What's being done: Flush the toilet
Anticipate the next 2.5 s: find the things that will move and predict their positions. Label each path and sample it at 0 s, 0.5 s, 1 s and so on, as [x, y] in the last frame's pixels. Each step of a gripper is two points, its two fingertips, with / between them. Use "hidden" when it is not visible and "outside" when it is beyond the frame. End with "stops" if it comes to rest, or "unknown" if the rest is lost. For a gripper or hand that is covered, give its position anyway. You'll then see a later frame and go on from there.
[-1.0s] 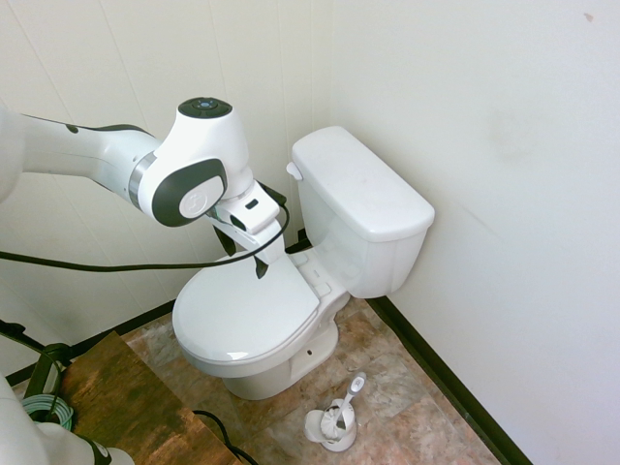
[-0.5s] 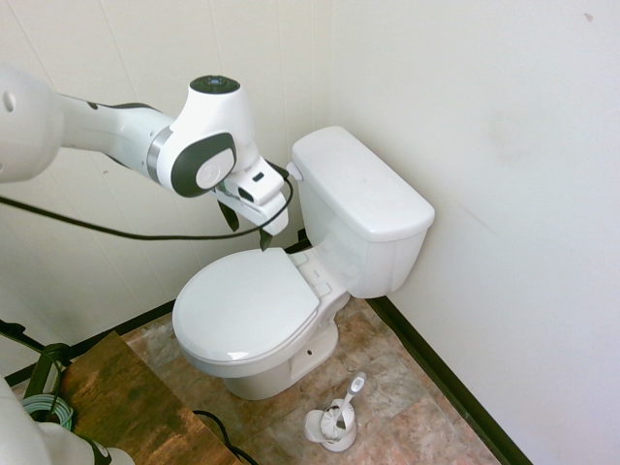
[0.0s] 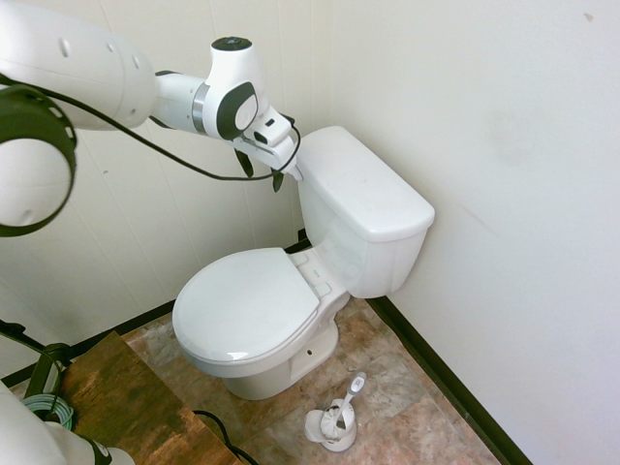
robot gripper: [250, 177]/[275, 192] [267, 162]/[290, 175] [273, 159]/[293, 170] [282, 160]/[293, 167] [285, 165]/[293, 169] [289, 170]/[292, 171]

